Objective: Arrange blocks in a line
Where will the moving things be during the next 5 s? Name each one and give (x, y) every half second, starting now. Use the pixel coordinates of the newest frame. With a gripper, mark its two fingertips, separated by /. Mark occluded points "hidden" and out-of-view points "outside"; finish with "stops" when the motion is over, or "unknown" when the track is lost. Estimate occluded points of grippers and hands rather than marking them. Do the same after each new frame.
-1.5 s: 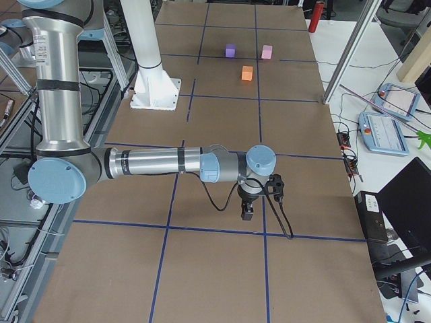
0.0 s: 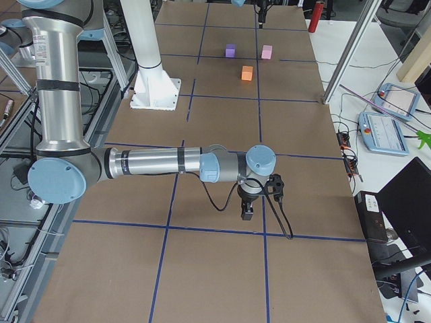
orange block: (247, 73) (247, 73) (247, 73) (247, 73) (248, 68) (249, 62) (250, 55) (251, 49) (247, 52) stops
right gripper: (261, 28)/(261, 24) (257, 45)/(257, 40) (253, 61)/(254, 56) (250, 77)/(250, 71) (250, 72)/(250, 67) (251, 66)/(251, 61) (252, 59)/(252, 54) (253, 52)/(253, 47) (248, 55)/(249, 51) (253, 46)/(253, 41) outside

